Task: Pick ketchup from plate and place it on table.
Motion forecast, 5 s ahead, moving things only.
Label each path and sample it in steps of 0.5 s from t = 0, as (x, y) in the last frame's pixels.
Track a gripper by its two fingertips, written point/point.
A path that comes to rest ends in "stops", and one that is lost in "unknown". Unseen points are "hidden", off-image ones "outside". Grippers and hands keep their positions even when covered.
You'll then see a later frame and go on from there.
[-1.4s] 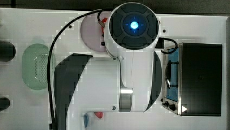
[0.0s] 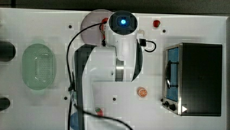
red ketchup bottle: (105, 31) (105, 31) hidden hidden hidden hidden (111, 38) (115, 38) hidden (123, 71) (122, 70)
gripper: (124, 63)/(110, 50) (122, 52)/(107, 43) (122, 45)/(107, 41) (121, 39)/(106, 37) (117, 35)/(103, 34) (116, 34)/(105, 33) (116, 35)/(105, 33) (123, 41)/(109, 39) (134, 57)/(120, 54) (131, 79)/(120, 75) (130, 79)/(120, 75)

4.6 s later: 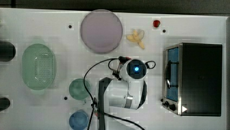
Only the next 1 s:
gripper: (131, 80)/(120, 76) (130, 79)/(119, 75) (129, 75)/(115, 70)

